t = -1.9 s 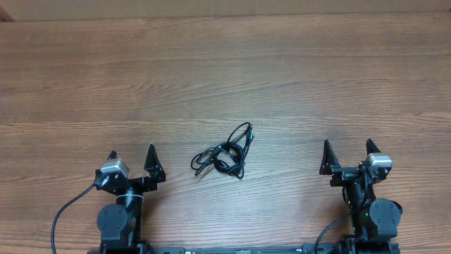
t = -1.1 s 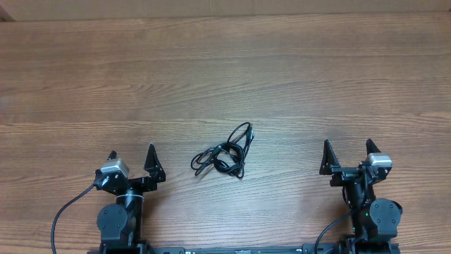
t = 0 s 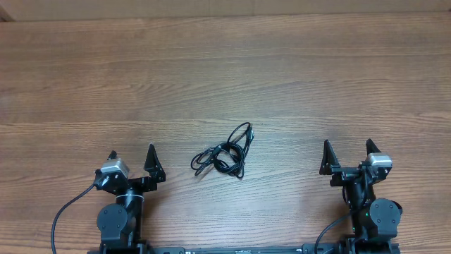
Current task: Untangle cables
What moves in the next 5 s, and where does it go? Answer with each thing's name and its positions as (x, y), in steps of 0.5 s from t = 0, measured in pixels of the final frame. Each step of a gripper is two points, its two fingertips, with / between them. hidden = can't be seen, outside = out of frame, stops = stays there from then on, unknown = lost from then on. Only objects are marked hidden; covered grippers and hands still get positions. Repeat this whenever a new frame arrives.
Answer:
robot's left gripper: (117, 151)/(151, 145) (117, 151)/(151, 145) (116, 151)/(150, 145) (117, 154)/(152, 148) (112, 153)/(150, 147) (132, 139)/(169, 141) (164, 134)/(198, 146) (199, 135)/(234, 145) (219, 154)/(253, 157) (228, 155)/(261, 153) (234, 156)/(260, 154)

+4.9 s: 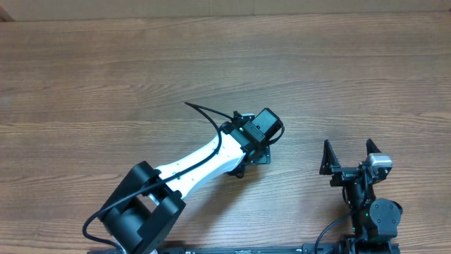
black cable bundle: (227, 153) (228, 153) (230, 153) (230, 153) (230, 153) (229, 152) (227, 149) (231, 145) (249, 133) (259, 120) (251, 107)
robot's left gripper: (234, 155)/(261, 153) (236, 155)/(258, 152) (241, 148)/(256, 146) (239, 148)/(254, 146) (237, 149)/(252, 147) (239, 149)/(248, 148) (243, 149)/(244, 149) (244, 148)/(244, 148) (254, 128)/(254, 128) (261, 125)/(261, 125) (260, 114)/(261, 114)

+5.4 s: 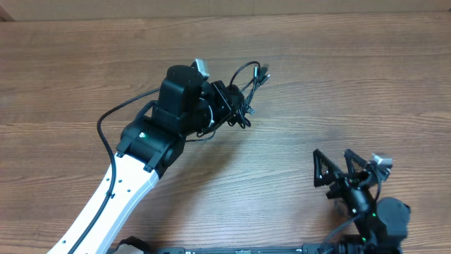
black cable bundle: (245, 97) (248, 102) (252, 107) (258, 105) (266, 105) (265, 116) (263, 127) (263, 132) (264, 133) (264, 134) (265, 127)
robot's left gripper: (241, 96)/(241, 96) (236, 100)/(236, 100) (252, 98)/(252, 97) (263, 93)/(263, 92) (274, 91)/(274, 91) (282, 97)/(283, 94) (239, 65)/(250, 58) (243, 92)/(246, 115) (258, 106)/(258, 133) (261, 115)/(261, 122) (268, 124)/(268, 127)
robot's right gripper: (317, 152)/(344, 151) (305, 156)/(329, 154) (293, 144)/(302, 134) (270, 146)/(281, 132) (269, 129)/(279, 116) (276, 122)/(277, 121) (272, 128)/(273, 126) (268, 144)/(268, 142) stops

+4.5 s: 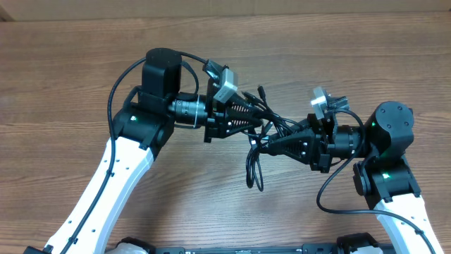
black cable bundle: (264, 134) (265, 127) (266, 120) (264, 112) (263, 103) (259, 102) (254, 105) (248, 110) (249, 106) (240, 107) (237, 110)
robot's left gripper: (261, 115)/(261, 122) (268, 124)/(268, 127) (255, 105)/(256, 106) (226, 94)/(227, 94) (250, 97)/(251, 97) (246, 95)/(247, 95) (232, 86)/(233, 86) (218, 79)/(219, 79) (224, 85)/(225, 85) (216, 90)/(217, 91) (224, 98)/(225, 98)
robot's right gripper: (269, 143)/(269, 141) (269, 143)/(269, 141) (268, 149)/(269, 123) (265, 129)/(277, 116) (267, 127)/(273, 117) (269, 129)/(270, 128) (268, 138)/(268, 138) (276, 144)/(277, 144) (286, 140)/(293, 143) (277, 138)/(300, 146) (276, 137)/(299, 144)

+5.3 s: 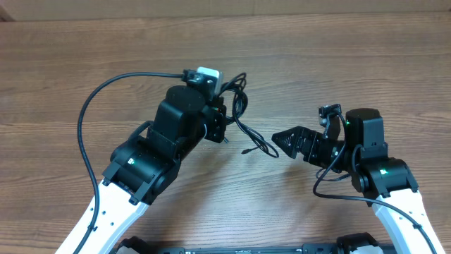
black cable bundle: (239, 111) (224, 105) (225, 106) (234, 111) (253, 122) (253, 121) (227, 109) (256, 132) (261, 138) (265, 143) (266, 144)
robot's left gripper: (220, 99)/(221, 99) (207, 96)/(208, 96) (192, 99)/(193, 98) (216, 110)/(216, 109) (236, 126)/(237, 125) (228, 117)/(229, 117) (205, 106)/(206, 107) (242, 121)/(242, 121) (250, 131)/(250, 132) (259, 136)/(259, 137) (259, 131)/(260, 132)
robot's right gripper: (274, 138)/(296, 146) (270, 132)/(288, 137) (270, 131)/(289, 132) (280, 112)/(305, 113) (303, 105)/(335, 113) (327, 127)/(363, 140) (328, 131)/(364, 142) (283, 144)/(312, 139) (283, 142)/(310, 126) (278, 139)/(302, 118) (278, 141)/(301, 120)

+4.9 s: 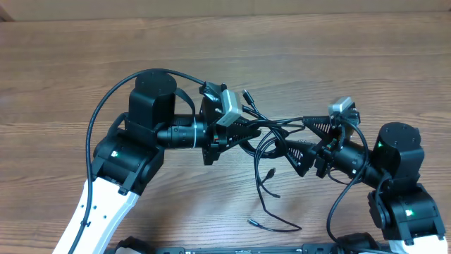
black cable bundle: (266, 145) (265, 140) (264, 136) (265, 139) (267, 144) (266, 144) (271, 146) (278, 147) (280, 144) (279, 143) (270, 139)
robot's left gripper: (259, 131)/(260, 132) (258, 127)/(259, 128) (252, 119)/(252, 119) (256, 129)/(256, 130) (259, 130)/(259, 130) (260, 125)/(260, 126) (263, 125)/(263, 126) (277, 139)/(277, 139) (280, 135)/(280, 135) (276, 129)/(276, 129) (270, 128)/(270, 128)
robot's right gripper: (278, 141)/(301, 120) (278, 141)/(301, 120) (278, 141)/(301, 120) (279, 135)/(303, 111) (277, 139)/(298, 112) (275, 144)/(295, 115) (274, 147)/(292, 116) (276, 138)/(297, 108) (279, 127)/(304, 104) (275, 128)/(297, 104) (272, 143)/(286, 111)

